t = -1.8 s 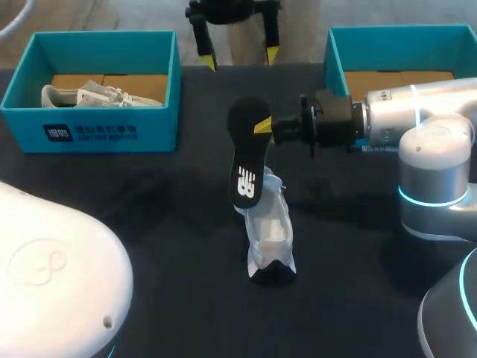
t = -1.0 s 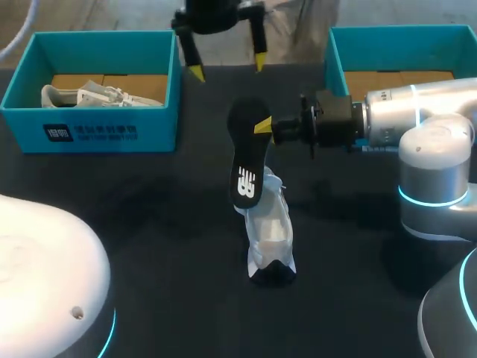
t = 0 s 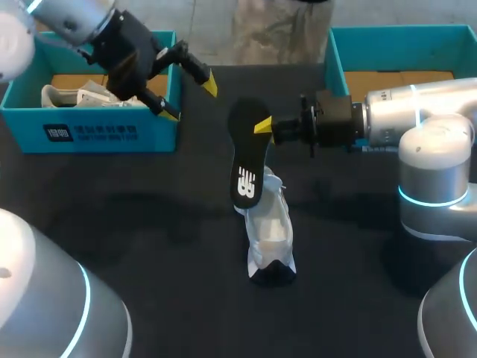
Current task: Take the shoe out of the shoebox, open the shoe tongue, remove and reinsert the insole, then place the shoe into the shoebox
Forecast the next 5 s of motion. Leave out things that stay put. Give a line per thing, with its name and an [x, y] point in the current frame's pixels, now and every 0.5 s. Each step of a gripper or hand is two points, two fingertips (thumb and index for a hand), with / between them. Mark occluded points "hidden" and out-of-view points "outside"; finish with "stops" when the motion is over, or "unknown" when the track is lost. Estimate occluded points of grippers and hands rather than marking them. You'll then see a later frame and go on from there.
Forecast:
black insole with white logo: [248, 151] [248, 151] [249, 151] [247, 152] [243, 157] [240, 162] [237, 166] [236, 168] stops
black phone: hidden hidden hidden [242, 7] [220, 28] [190, 55] [262, 62] hidden hidden hidden hidden
hand on the left: outside outside [243, 1]/[233, 6] [234, 10]/[224, 12] [211, 30]/[198, 41] [186, 52]/[168, 73] [246, 57]/[249, 58] [262, 26]/[256, 27] [262, 2]/[244, 7] outside outside
hand on the right: outside outside [294, 2]/[296, 9] [286, 2]/[280, 9] [259, 18]/[242, 27] [209, 41]/[191, 47] [270, 55]/[282, 66] outside outside outside outside
robot's left gripper: [213, 94]/[180, 116] [206, 97]/[185, 124] [200, 105]/[187, 136] [203, 121]/[198, 151] [216, 130]/[215, 153] [222, 133]/[222, 149] [226, 138]/[227, 151] [230, 143]/[230, 152] [232, 145]/[232, 151] [235, 148]/[235, 150] [235, 148]/[235, 150]
robot's right gripper: [255, 131]/[255, 133] [255, 131]/[255, 133] [255, 131]/[255, 132] [256, 131]/[256, 132] [250, 138]/[250, 139] [247, 140]/[248, 141] [245, 143]/[245, 145] [244, 148]/[244, 149] stops

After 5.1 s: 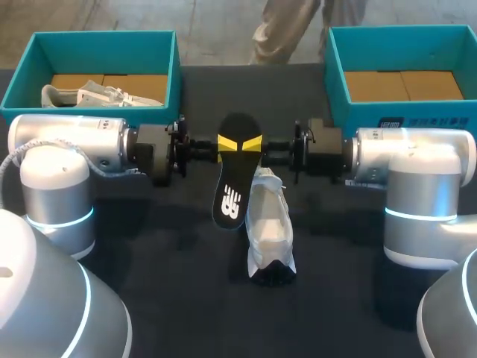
black insole with white logo: [236, 169] [232, 172] [225, 177] [218, 183] [221, 191] [234, 201] [245, 211] [247, 217] [249, 223] [251, 231] [253, 241]
robot's left gripper: [236, 148]/[236, 151] [233, 150]/[233, 152] [225, 155]/[224, 158] [221, 164]/[221, 167] [219, 166]/[218, 169] [237, 185]/[236, 188] [248, 197]/[247, 200] [253, 213]/[252, 215] [254, 213]/[253, 216] [258, 224]/[257, 226] [254, 236]/[254, 239]
robot's right gripper: [243, 148]/[243, 153] [254, 134]/[258, 166] [281, 149]/[289, 184] [293, 170]/[305, 206] [303, 167]/[316, 203] [318, 185]/[335, 219] [338, 196]/[361, 226] [340, 212]/[366, 237] [329, 216]/[356, 238] [323, 227]/[350, 245] [330, 238]/[355, 256]

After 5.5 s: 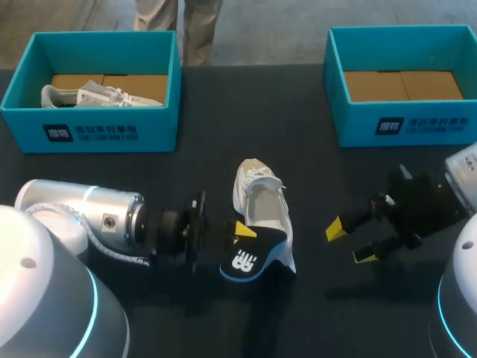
black insole with white logo: [255, 250] [259, 252] [264, 254] [265, 252] [264, 249] [260, 247] [255, 245] [255, 243] [259, 242] [264, 242] [265, 240]
robot's right gripper: [329, 238]/[354, 257] [329, 241]/[353, 259] [329, 240]/[352, 259] [315, 237]/[338, 257] [306, 233]/[328, 253] stops

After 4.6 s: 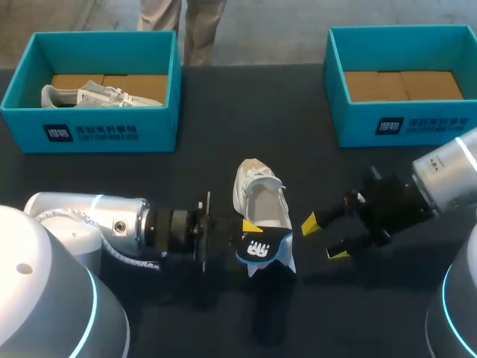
black insole with white logo: [265, 242] [265, 240] [267, 242] [272, 239] [275, 241] [277, 242] [277, 239] [277, 236] [277, 234] stops
robot's left gripper: [262, 234]/[262, 236] [261, 233]/[261, 236] [264, 234]/[264, 237] [268, 232]/[268, 235] [271, 233]/[271, 236] [271, 233]/[271, 236] [270, 231]/[270, 233] [270, 229]/[270, 232] stops

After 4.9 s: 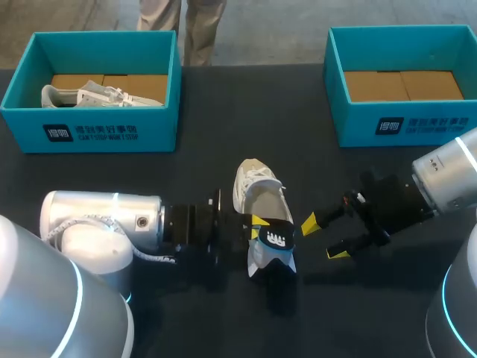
robot's left gripper: [268, 227]/[268, 229] [266, 226]/[266, 229] [265, 225]/[265, 227] [267, 226]/[267, 229] [267, 227]/[267, 230] [268, 219]/[267, 235] [271, 219]/[271, 235] [277, 217]/[276, 234] [279, 225]/[279, 228] [277, 229]/[277, 232] [273, 225]/[273, 228]

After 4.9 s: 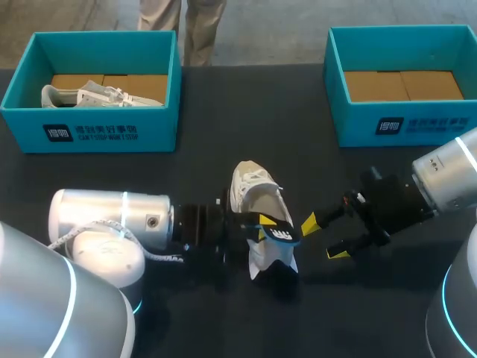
black insole with white logo: [276, 227] [274, 221] [274, 230] [274, 228] [274, 223] [272, 221] [270, 216] [271, 220] [271, 220] [272, 221] [269, 218]
robot's left gripper: [274, 227]/[274, 229] [274, 223]/[274, 226] [276, 219]/[276, 229] [279, 220]/[278, 234] [279, 228]/[279, 231] [276, 229]/[276, 231] [274, 226]/[274, 228] [276, 222]/[276, 232] [279, 226]/[279, 237] [280, 226]/[279, 238] [280, 231]/[280, 234]

